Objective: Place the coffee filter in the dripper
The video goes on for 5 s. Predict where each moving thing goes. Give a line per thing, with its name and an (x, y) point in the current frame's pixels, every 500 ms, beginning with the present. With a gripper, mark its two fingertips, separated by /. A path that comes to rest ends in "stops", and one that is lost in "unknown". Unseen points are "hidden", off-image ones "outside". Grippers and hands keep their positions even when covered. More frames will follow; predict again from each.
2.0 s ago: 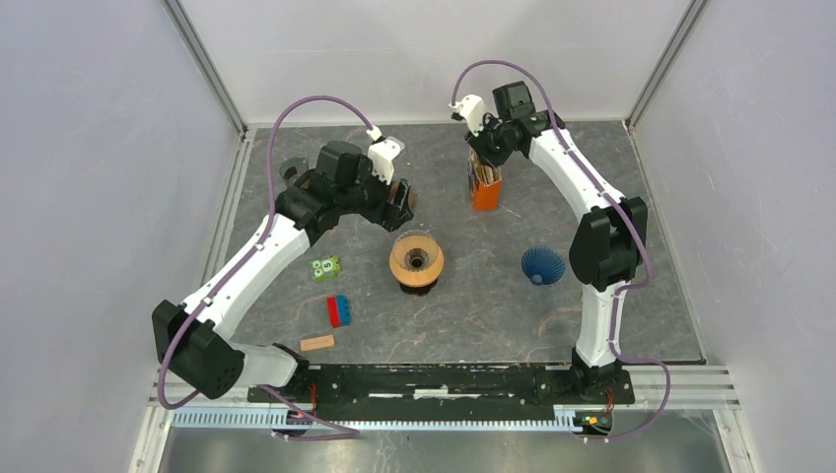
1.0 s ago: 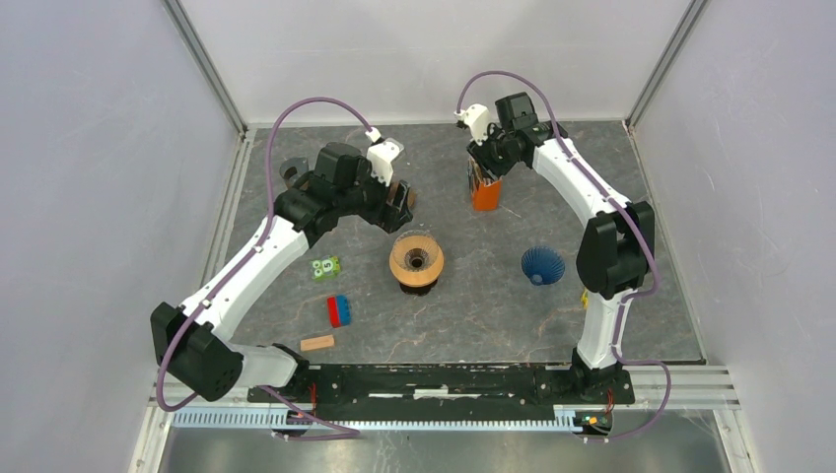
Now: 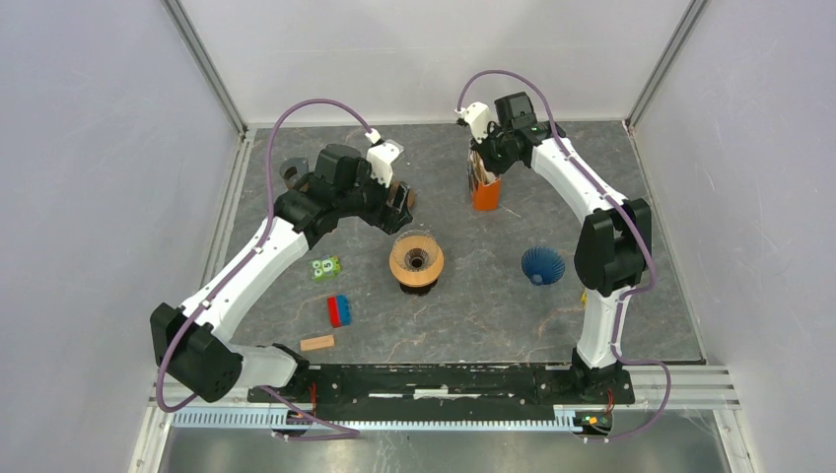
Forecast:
white paper coffee filter: (491, 176) (490, 170) (491, 159) (493, 159) (494, 158) (494, 160) (493, 163) (491, 167) (492, 155) (486, 160) (470, 209)
robot's left gripper: (388, 201)/(412, 218) (388, 201)/(412, 218) (388, 201)/(412, 218) (389, 199)/(412, 216) (390, 198)/(414, 215) (390, 197)/(414, 214) (390, 197)/(414, 214) (390, 198)/(414, 215) (391, 197)/(414, 214) (397, 191)/(418, 213) (424, 198)/(431, 229)
robot's right gripper: (488, 167)/(488, 167) (488, 157)/(488, 157) (493, 145)/(493, 145) (502, 147)/(502, 147) (501, 153)/(501, 153) (500, 150)/(501, 150) (492, 165)/(501, 159) (492, 167)/(493, 166) (495, 151)/(495, 151) (507, 167)/(507, 167) (482, 235)/(482, 235)

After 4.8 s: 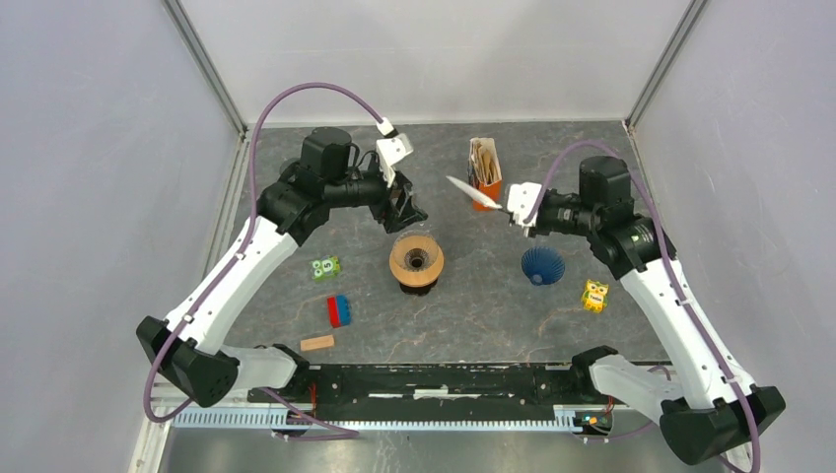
white paper coffee filter: (473, 193) (465, 228) (458, 262) (457, 267) (457, 268) (451, 269) (447, 271) (449, 272) stops
robot's left gripper: (414, 187)/(428, 216) (430, 213)/(434, 239) (440, 245)/(440, 258) (442, 262)/(441, 271) (442, 259)/(442, 264) (439, 262)/(439, 267) (440, 261)/(440, 268) (439, 263)/(439, 271) (439, 262)/(439, 270) (443, 267)/(443, 274) (445, 275)/(445, 275)
robot's right gripper: (499, 207)/(499, 207) (472, 254)/(472, 254) (472, 264)/(472, 264) (473, 267)/(473, 267) stops

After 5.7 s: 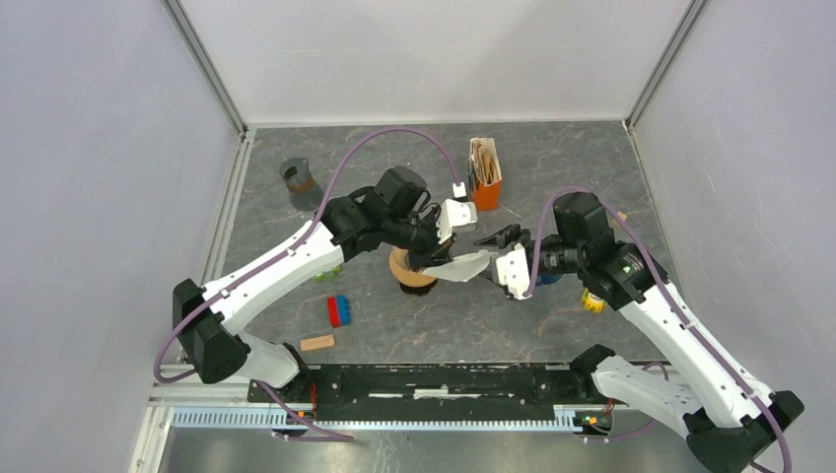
white paper coffee filter: (457, 267) (457, 267) (458, 263) (462, 257) (463, 246) (461, 236) (460, 229) (461, 226) stops
robot's left gripper: (454, 265)/(454, 265) (456, 263)/(456, 263) (456, 263)/(456, 263) (453, 249)/(453, 249) (451, 234)/(451, 234) (449, 235)/(449, 235) (450, 224)/(450, 224) (451, 222)/(451, 222) (452, 220)/(452, 220) stops
robot's right gripper: (479, 273)/(473, 244) (471, 284)/(464, 257) (465, 282)/(461, 264) (471, 276)/(470, 272) (474, 279)/(474, 277) (483, 261)/(483, 252) (482, 216)/(493, 194) (474, 219)/(487, 195) (475, 224)/(488, 201) (479, 216)/(494, 198) (479, 210)/(485, 204)

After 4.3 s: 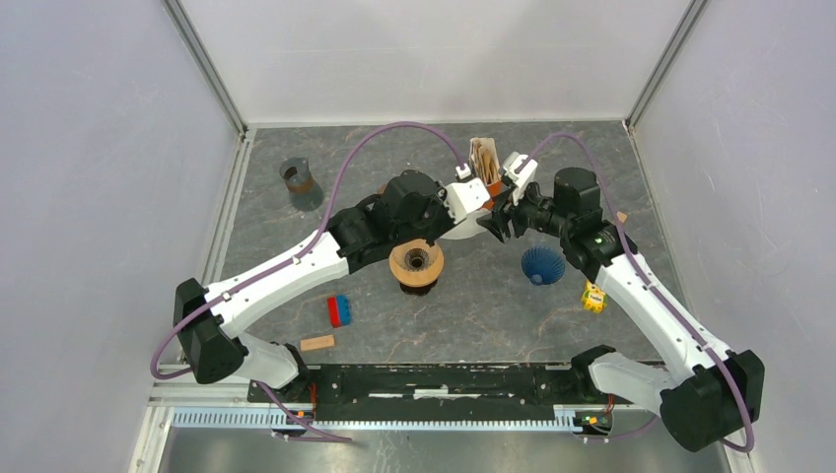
robot's left gripper: (454, 214)/(454, 214) (454, 216)/(454, 216) (456, 218)/(456, 218) (457, 220)/(457, 220) (458, 221)/(458, 221) (458, 221)/(458, 221) (457, 220)/(457, 220) (461, 227)/(461, 227) (462, 229)/(462, 229) (455, 214)/(461, 226) (463, 211)/(471, 229)
robot's right gripper: (478, 219)/(493, 199) (478, 212)/(489, 201) (482, 206)/(482, 206) (485, 210)/(489, 205) (480, 216)/(489, 206) (477, 213)/(477, 213) (479, 217)/(479, 217) (474, 224)/(481, 214) (474, 220)/(474, 220) (480, 217)/(480, 217) (482, 217)/(482, 217)

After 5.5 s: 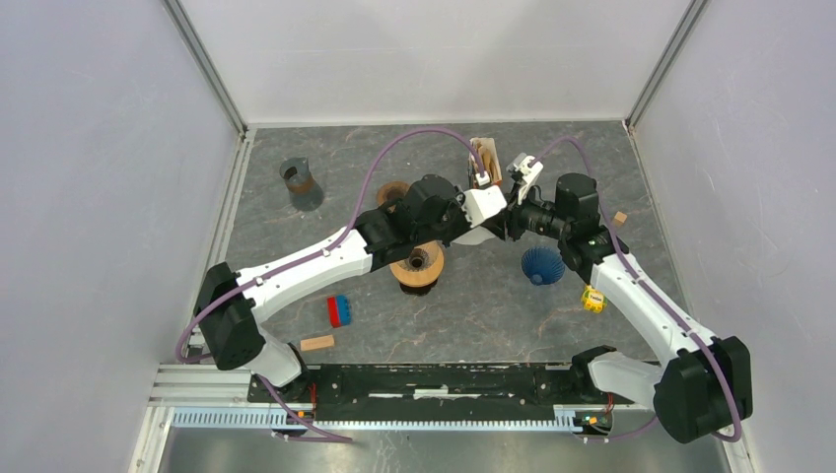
robot's left gripper: (469, 217)/(469, 217) (463, 211)/(463, 211) (463, 205)/(463, 205) (460, 206)/(460, 206) (459, 204)/(459, 204) (458, 203)/(459, 204) (456, 204)/(456, 204) (454, 201)/(454, 201) (453, 202)/(453, 202) (453, 205)/(453, 205) (454, 205)/(462, 212)

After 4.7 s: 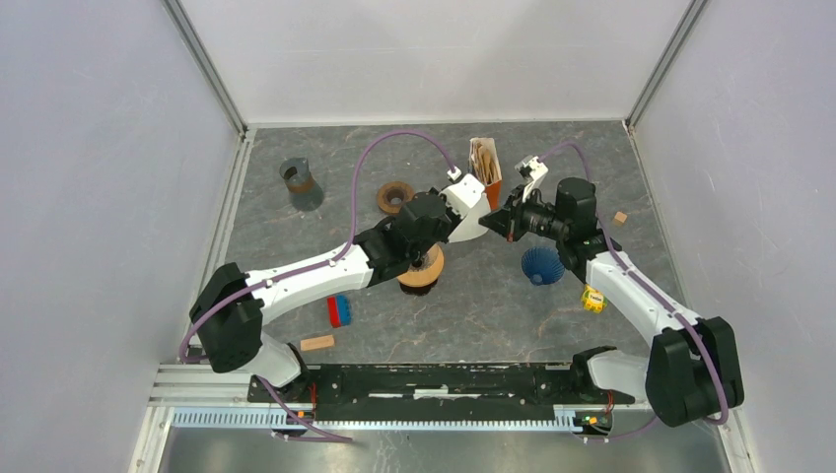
white paper coffee filter: (468, 221) (468, 226) (471, 222) (469, 222) (443, 224) (411, 233) (409, 246) (412, 249) (416, 248) stops
robot's left gripper: (453, 205)/(455, 206) (456, 205)/(462, 210) (459, 206)/(459, 206) (459, 206)/(459, 206) (441, 210)/(441, 210) (414, 226)/(414, 226) (416, 239)/(416, 239) (416, 241)/(416, 241) (418, 241)/(418, 241) (415, 245)/(415, 245) (408, 237)/(415, 244)
robot's right gripper: (480, 219)/(480, 219) (480, 221)/(480, 221) (484, 220)/(484, 220) (483, 219)/(488, 215) (475, 223)/(487, 196) (458, 263)/(453, 223) (435, 275)/(426, 239) (427, 278)/(416, 246) (435, 289)/(424, 261) stops

